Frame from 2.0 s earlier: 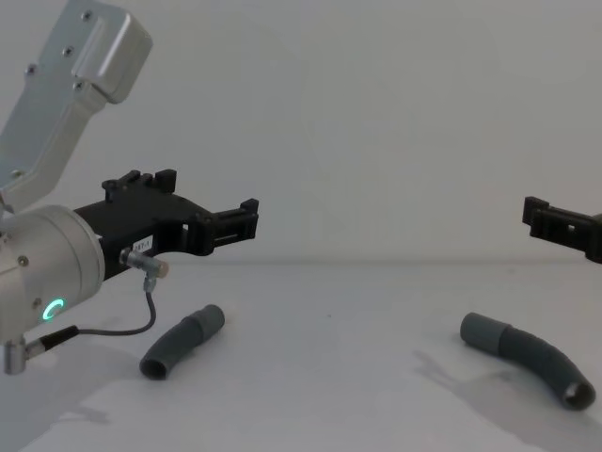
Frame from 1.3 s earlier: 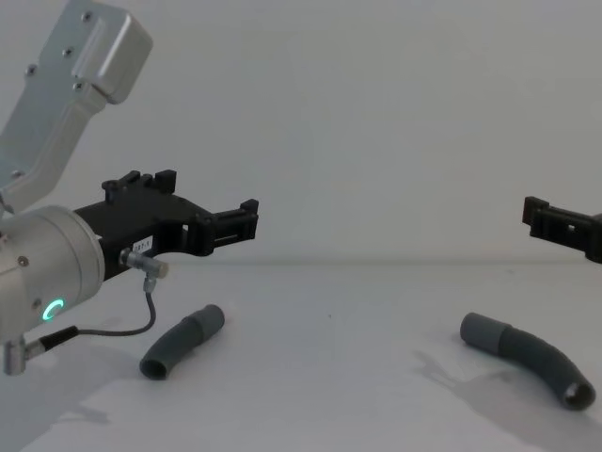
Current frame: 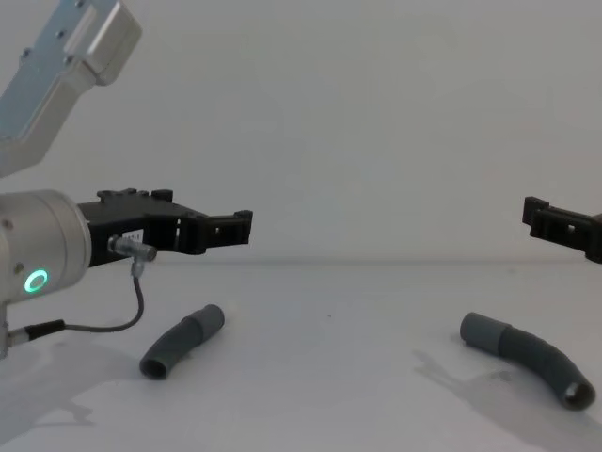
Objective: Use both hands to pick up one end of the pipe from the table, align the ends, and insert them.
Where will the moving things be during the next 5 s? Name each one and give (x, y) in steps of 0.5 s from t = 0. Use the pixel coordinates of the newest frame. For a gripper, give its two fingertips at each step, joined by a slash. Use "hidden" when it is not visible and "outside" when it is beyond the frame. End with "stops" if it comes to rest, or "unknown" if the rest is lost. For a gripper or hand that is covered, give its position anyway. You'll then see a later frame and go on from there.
left gripper: (246, 225)/(164, 201) (233, 250)/(151, 234) (222, 272)/(142, 262) (214, 290)/(138, 280) (207, 307)/(134, 298) (208, 318)/(137, 309) (214, 325)/(145, 317) (220, 332)/(152, 324) (215, 335)/(166, 328) (205, 334)/(178, 329) (203, 333)/(180, 330)
right gripper: (530, 211)/(600, 189) (530, 211)/(600, 189) (530, 211)/(600, 189) (530, 211)/(600, 189) (530, 211)/(600, 189) (530, 211)/(600, 189) (530, 211)/(600, 189) (530, 211)/(600, 189) (530, 211)/(600, 189) (530, 211)/(600, 189) (524, 233)/(599, 210)

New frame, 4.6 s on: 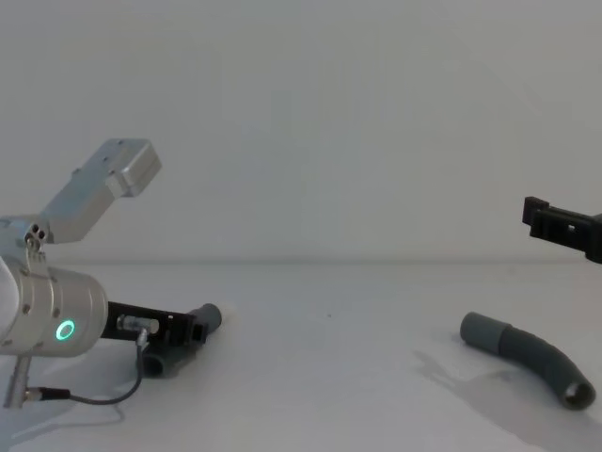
right gripper: (530, 211)/(600, 189) (522, 240)/(598, 217) (517, 272)/(591, 244) (512, 301)/(578, 268) (501, 322)/(564, 287) (488, 341)/(548, 305) (477, 355)/(535, 319) (475, 356)/(532, 322) (478, 359)/(531, 330) (486, 359)/(525, 335) (493, 358)/(520, 339)

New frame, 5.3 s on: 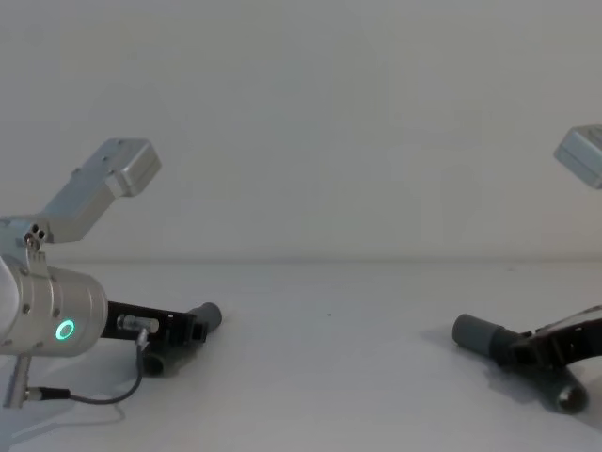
gray hose with white connector: (183, 337) (189, 326) (206, 288) (208, 290) (220, 283) (233, 265) (236, 249) (244, 241) (256, 243) (270, 246) (283, 250)
gray hose with open cuff: (524, 358) (525, 341) (533, 302) (542, 276) (559, 272) (569, 275) (571, 274) (561, 266) (547, 260) (532, 255) (516, 250)
left gripper: (203, 333)/(180, 330) (209, 324)/(186, 319) (226, 288)/(202, 282) (227, 291)/(204, 282) (239, 287)/(215, 273) (250, 271)/(228, 254) (250, 257)/(230, 236) (256, 251)/(237, 227) (269, 253)/(250, 228) (283, 257)/(264, 231) (296, 261)/(278, 234)
right gripper: (498, 357)/(517, 343) (500, 339)/(520, 325) (506, 300)/(529, 284) (514, 277)/(529, 255) (530, 277)/(535, 251) (542, 285)/(541, 254) (545, 285)/(543, 254) (535, 278)/(533, 246) (520, 271)/(518, 239) (505, 264)/(503, 233) (489, 258)/(487, 227)

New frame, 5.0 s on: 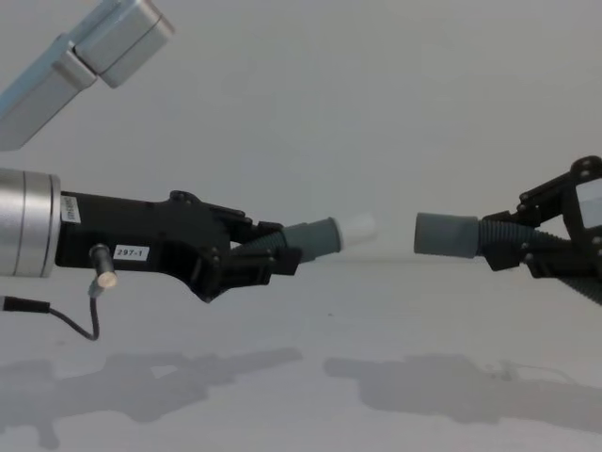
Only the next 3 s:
gray hose with white connector: (283, 250) (290, 250) (295, 250) (298, 250) (300, 249) (305, 248) (309, 250)
gray hose with open cuff: (516, 250) (508, 251) (502, 251) (498, 250) (496, 247) (494, 243) (491, 240)
left gripper: (296, 261)/(278, 234) (302, 260)/(284, 234) (307, 260)/(288, 234) (310, 260)/(291, 234) (312, 260)/(293, 234) (316, 261)/(299, 234) (321, 264)/(304, 236)
right gripper: (489, 258)/(487, 227) (480, 259)/(478, 228) (473, 260)/(470, 228) (469, 259)/(467, 227) (467, 256)/(465, 224) (464, 251)/(462, 220) (462, 248)/(459, 216)

